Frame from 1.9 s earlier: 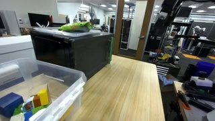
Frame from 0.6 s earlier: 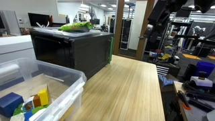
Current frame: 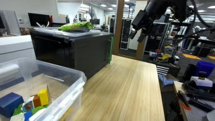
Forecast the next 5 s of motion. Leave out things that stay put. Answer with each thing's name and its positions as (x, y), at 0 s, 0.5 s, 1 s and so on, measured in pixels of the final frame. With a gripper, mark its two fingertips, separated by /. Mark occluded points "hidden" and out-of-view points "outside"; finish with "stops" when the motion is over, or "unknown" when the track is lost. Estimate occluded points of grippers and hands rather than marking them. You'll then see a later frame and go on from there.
black microwave door with green handle: (93, 55) (93, 55) (93, 55) (93, 55) (93, 55) (93, 55) (94, 56) (96, 57) (96, 57) (96, 57) (100, 59)
black two-finger gripper: (131, 38)/(139, 42) (121, 37)/(128, 40) (112, 37)/(118, 37) (109, 36)/(112, 38) (109, 38)/(112, 38) (110, 39)/(112, 39) (114, 40)/(116, 39) (118, 38)/(122, 38) (115, 30)/(123, 32) (110, 35)/(118, 36) (117, 38)/(122, 37)

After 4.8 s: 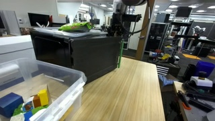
black microwave door with green handle: (97, 57) (105, 62) (112, 69) (114, 71) stops
black two-finger gripper: (110, 39)/(117, 40) (129, 36)/(129, 34) (137, 36)/(138, 33) (134, 40)/(135, 36) (124, 35)/(126, 33) (113, 23)/(117, 26) (110, 14)/(114, 19) (109, 13)/(112, 18) (108, 14)/(111, 18) (108, 9)/(111, 14) (105, 9)/(106, 15)

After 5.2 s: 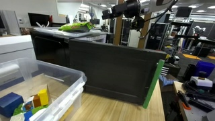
black two-finger gripper: (102, 12)/(102, 18) (99, 7)/(99, 10) (99, 7)/(99, 11) (101, 7)/(100, 13) (100, 16)/(101, 24) (98, 12)/(98, 20) (94, 12)/(95, 22) (89, 10)/(90, 22) (88, 17)/(90, 26) (87, 21)/(88, 28) (90, 26)/(90, 28)

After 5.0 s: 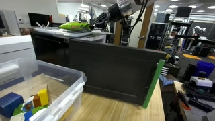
green and grey snack bag: (76, 27) (84, 27) stops
black two-finger gripper: (90, 26)/(90, 28) (99, 21)/(100, 23) (110, 20)/(110, 22) (111, 17)/(112, 19) (108, 14)/(114, 20) (105, 3)/(111, 13) outside (107, 1)/(113, 3) (103, 5)/(109, 12) (99, 9)/(105, 21) (94, 11)/(100, 26)

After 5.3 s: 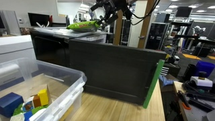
green and grey snack bag: (84, 27) (84, 27) (85, 27) (85, 28) (85, 28) (85, 28) (85, 28) (85, 28) (82, 27) (81, 25) (86, 21)
black two-finger gripper: (91, 9)/(97, 24) (93, 10)/(99, 24) (96, 18)/(101, 26) (98, 23)/(102, 28) (99, 23)/(103, 29) (99, 20)/(105, 31) (96, 16)/(102, 30) (91, 19)/(98, 32) (87, 22)/(91, 31) (87, 22)/(88, 28) (92, 18)/(92, 22)

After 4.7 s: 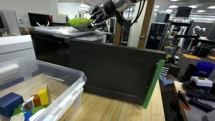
green and grey snack bag: (82, 24) (89, 19) (97, 17) (105, 23) (110, 24) (114, 25) (116, 28) (116, 31) (116, 34) (115, 38) (111, 39)
clear plastic lid: (70, 32) (70, 32) (70, 32) (72, 32) (75, 32) (77, 32) (79, 26) hidden hidden (139, 73) (139, 73)
black two-finger gripper: (88, 22)/(88, 27) (94, 16)/(94, 19) (101, 14)/(101, 16) (110, 19)/(111, 21) (116, 20)/(116, 23) (120, 22)/(120, 25) (123, 25)/(124, 27) (123, 28)/(124, 30) (123, 31)/(124, 33) (121, 33)/(122, 35) (117, 36)/(118, 38)

